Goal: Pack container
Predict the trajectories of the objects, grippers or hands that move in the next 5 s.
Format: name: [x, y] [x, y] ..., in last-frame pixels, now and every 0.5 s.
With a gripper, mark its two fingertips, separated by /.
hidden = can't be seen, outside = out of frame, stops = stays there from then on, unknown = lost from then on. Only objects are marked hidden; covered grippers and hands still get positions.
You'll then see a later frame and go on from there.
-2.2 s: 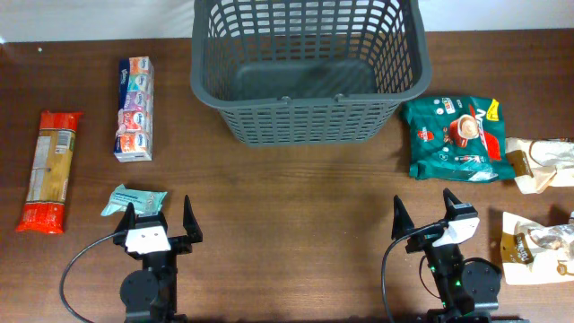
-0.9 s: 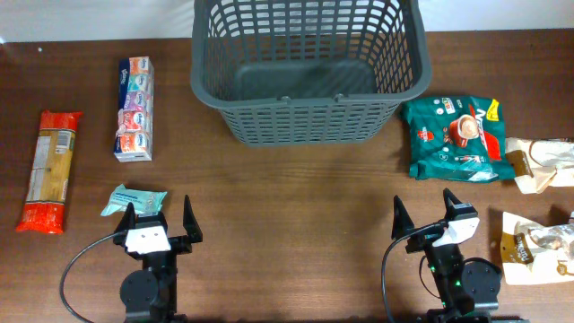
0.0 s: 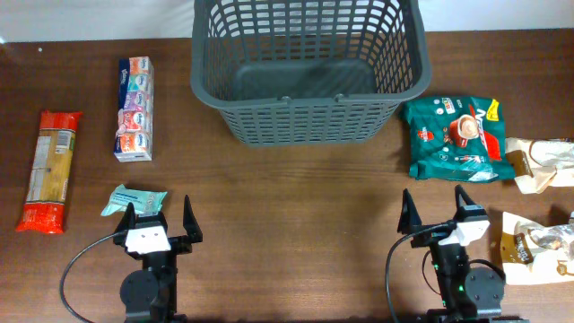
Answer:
robot's right gripper: [407, 190]/[455, 186] [454, 175]/[519, 176] [484, 112]/[559, 110] [483, 97]/[552, 93] [512, 113]/[572, 127] [494, 105]/[549, 118] [474, 92]/[521, 101] [456, 97]/[498, 97] [445, 113]/[483, 114] [444, 121]/[481, 121] [443, 125]/[480, 120]

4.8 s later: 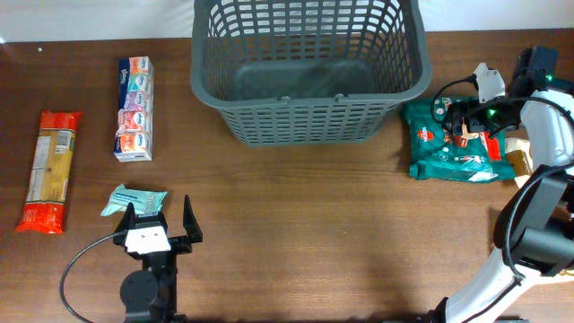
green coffee bag: [457, 139] [457, 139] [456, 140] [456, 140] [457, 136] [462, 127] [468, 117] [486, 95] [516, 50] [495, 15] [405, 4]
robot's right gripper: [444, 124]/[481, 120] [444, 123]/[481, 119] [441, 129]/[477, 127] [439, 130]/[475, 130] [456, 125]/[458, 125] [455, 123]/[457, 123] [455, 116]/[457, 117] [494, 84]/[497, 84] [547, 17]/[551, 18] outside outside

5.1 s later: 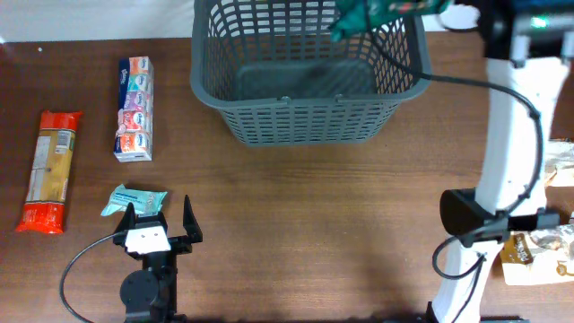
green coffee bag: [387, 2] [367, 22] [347, 43] [343, 54] [338, 71] stops
robot's right gripper: outside [358, 10]/[360, 9] [344, 24]/[347, 23] [336, 34]/[353, 29] [335, 29]/[370, 18] outside outside outside [572, 124]/outside outside [568, 139]/outside

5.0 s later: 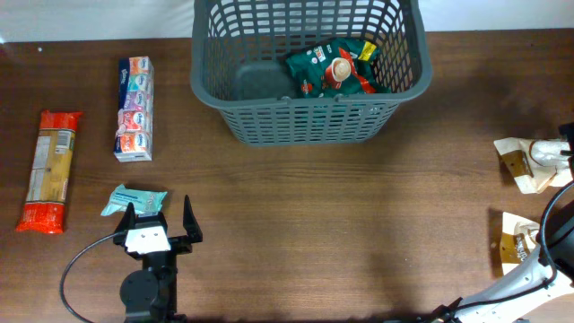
cream and brown pouch: [540, 164] [540, 164] [540, 164] [540, 164] [539, 159] [537, 154] [548, 54] [449, 9] [384, 16] [346, 34] [347, 56]
robot's right gripper: [568, 140]/outside [554, 150]/[562, 189] [549, 152]/[558, 191] [545, 156]/[555, 191] [550, 172]/[550, 172] [541, 157]/[541, 157] [570, 42]/[570, 42] outside outside [340, 27]/[340, 27] [350, 59]/[351, 59]

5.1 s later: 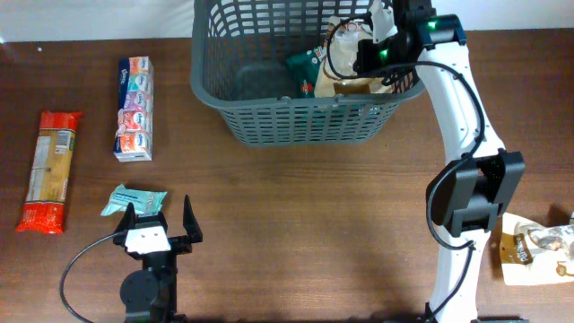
cream and brown pouch: [352, 63] [348, 71] [345, 77] stops
robot's right gripper: [356, 67]/[356, 67] [340, 66]/[371, 64] [348, 21]/[387, 17] outside outside outside outside outside outside outside [552, 227]/[572, 268]

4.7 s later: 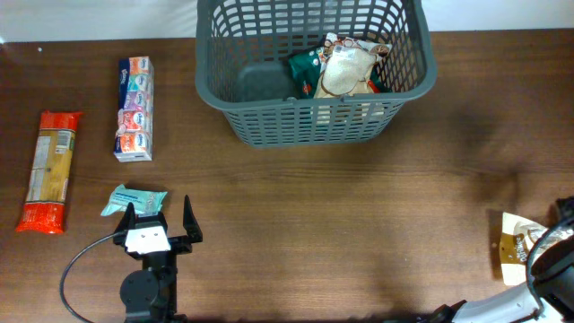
cream and brown pouch: [543, 249] [543, 249] [543, 249] [549, 253] [553, 257] stops
robot's right gripper: [565, 233]/outside [544, 214]/[567, 255] [533, 226]/[555, 267] [535, 241]/[549, 269] [542, 242]/[543, 244] [513, 217]/[543, 254] [547, 194]/outside outside outside outside outside

